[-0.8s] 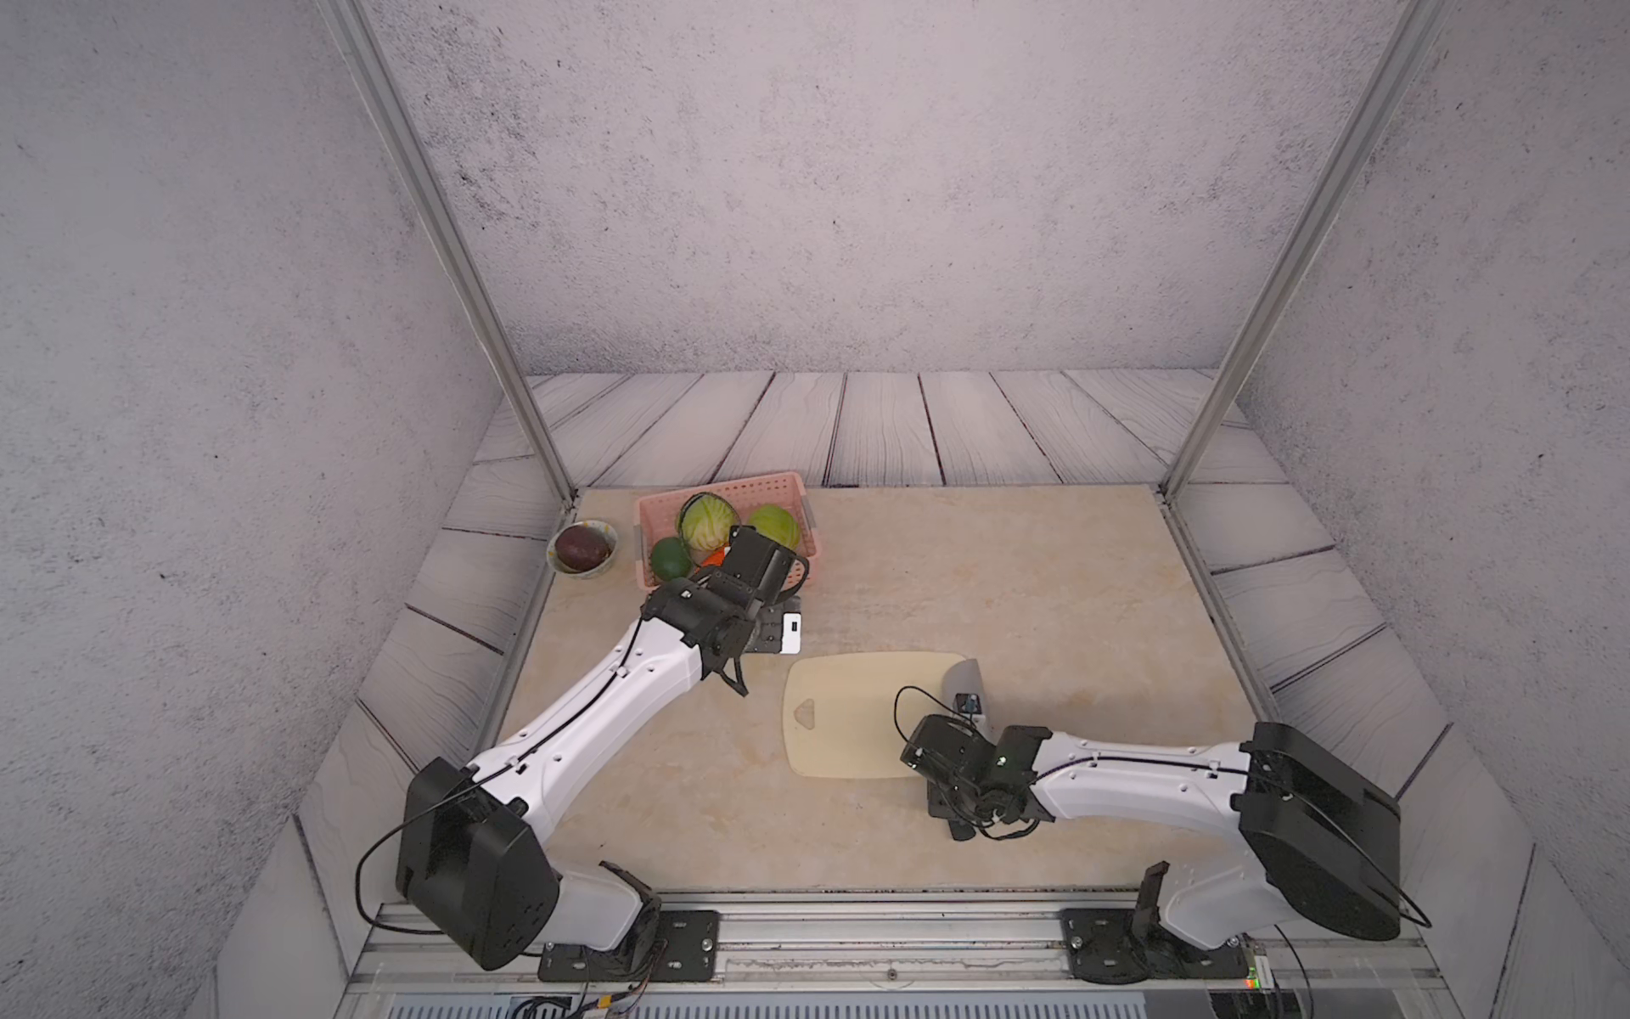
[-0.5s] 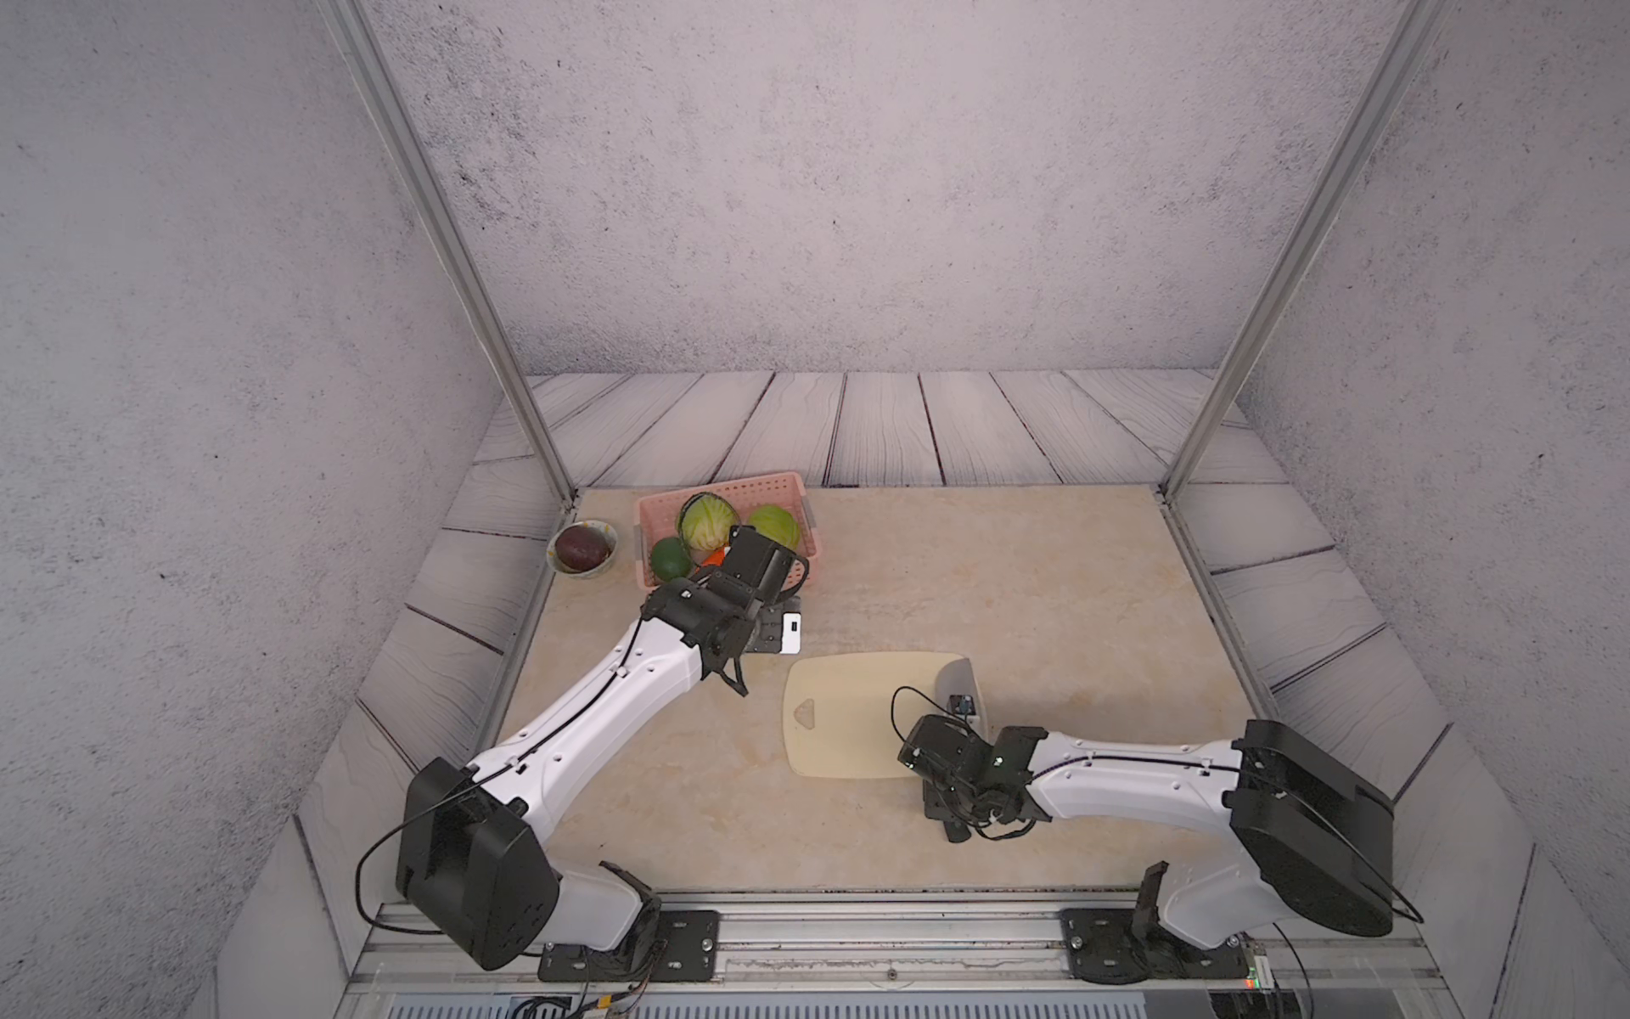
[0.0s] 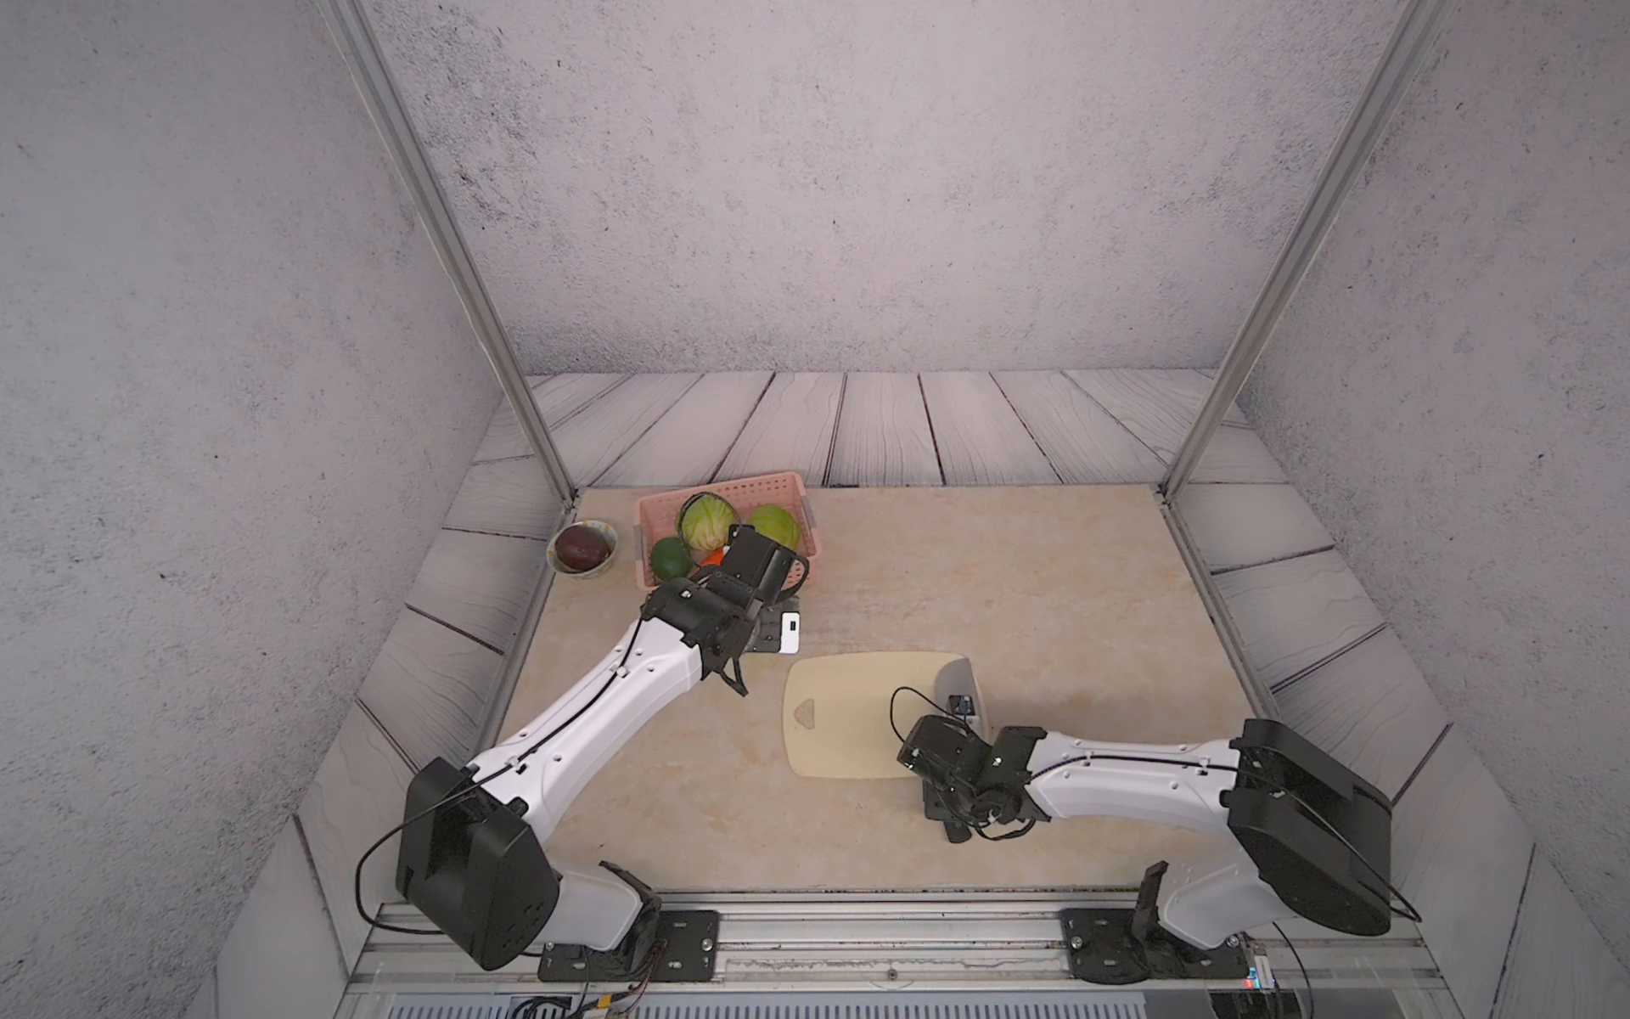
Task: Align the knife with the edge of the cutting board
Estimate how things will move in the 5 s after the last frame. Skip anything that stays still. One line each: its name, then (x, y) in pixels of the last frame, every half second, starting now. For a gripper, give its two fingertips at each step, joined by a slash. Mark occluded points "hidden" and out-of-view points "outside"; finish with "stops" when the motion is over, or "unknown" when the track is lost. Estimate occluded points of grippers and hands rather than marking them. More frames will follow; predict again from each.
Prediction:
robot's left gripper: (710, 619)/(780, 621) (710, 619)/(780, 621) (709, 619)/(779, 620) (709, 618)/(779, 620) (709, 619)/(779, 620) (709, 619)/(779, 620) (709, 619)/(779, 621) (709, 618)/(779, 620) (696, 605)/(767, 603) (657, 602)/(728, 591) (592, 615)/(660, 589)
robot's right gripper: (936, 793)/(960, 794) (937, 793)/(961, 794) (937, 793)/(961, 794) (942, 795)/(966, 795) (942, 794)/(966, 795) (941, 794)/(969, 795) (936, 787)/(978, 787) (931, 764)/(998, 761) (975, 716)/(1041, 725) (1011, 653)/(1070, 680) (1085, 591)/(1139, 631)

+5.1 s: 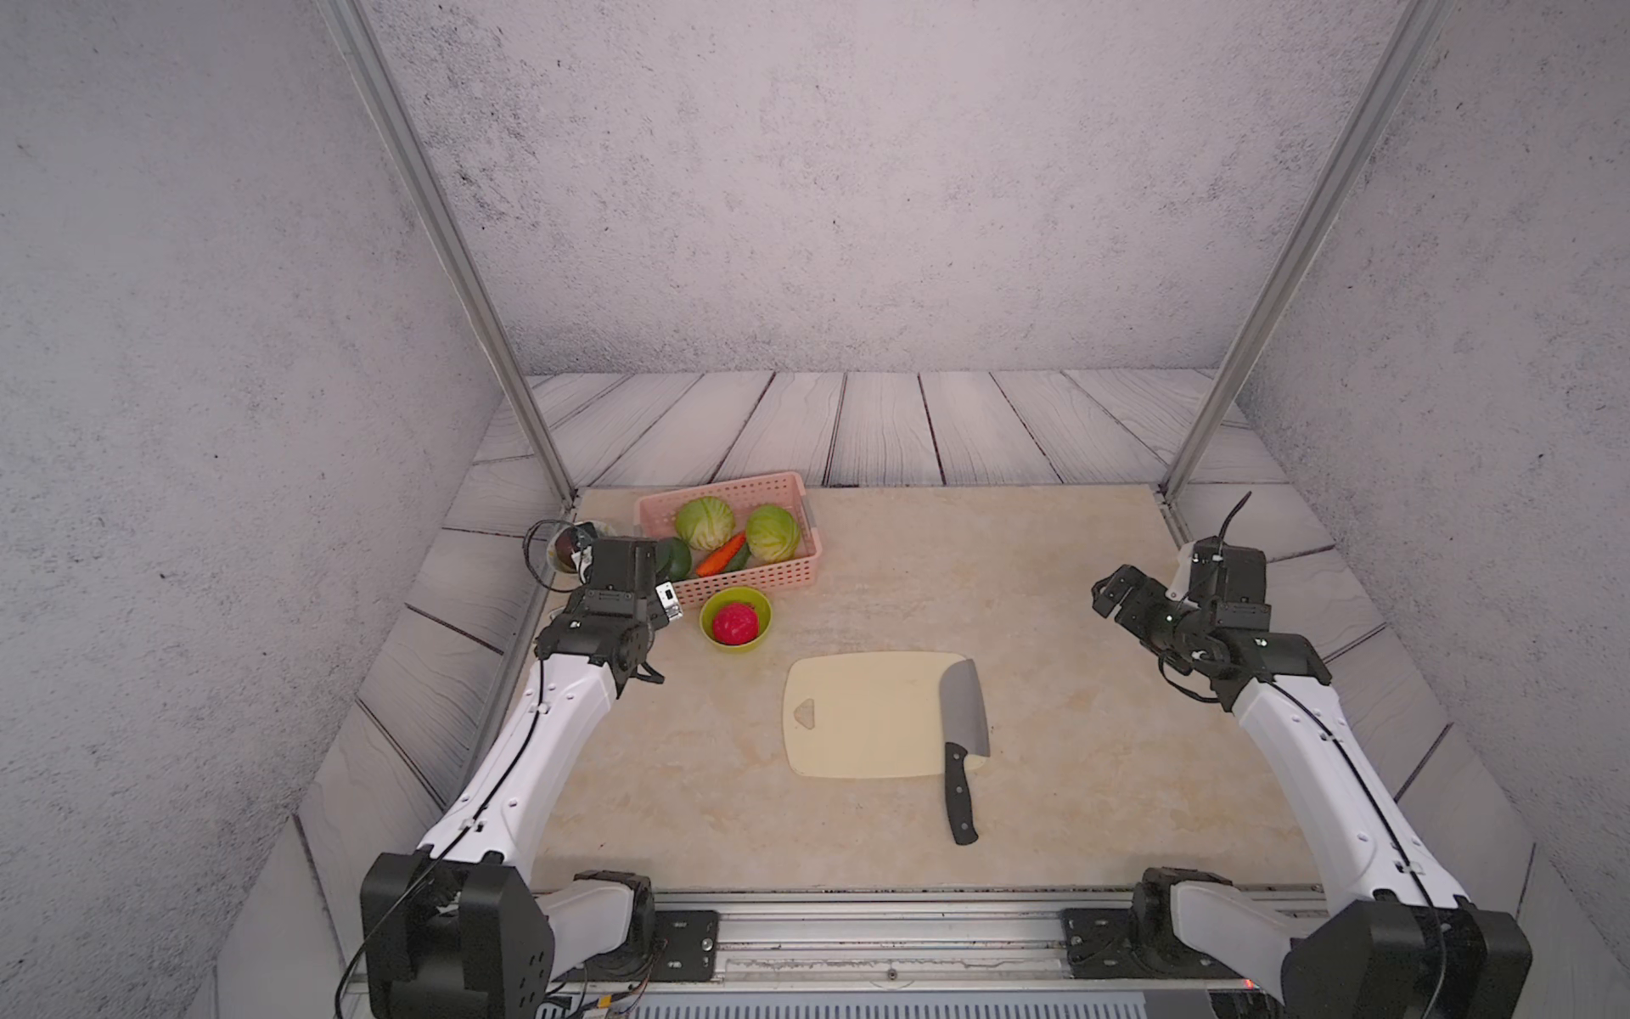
robot's left gripper: (580, 619)/(648, 591) (527, 664)/(589, 626) (561, 664)/(624, 639) (610, 644)/(672, 633) (623, 623)/(684, 617) stops
robot's right gripper: (1094, 587)/(1149, 627) (1155, 612)/(1208, 662) (1169, 626)/(1225, 673) (1144, 622)/(1204, 658) (1083, 627)/(1148, 641) stops

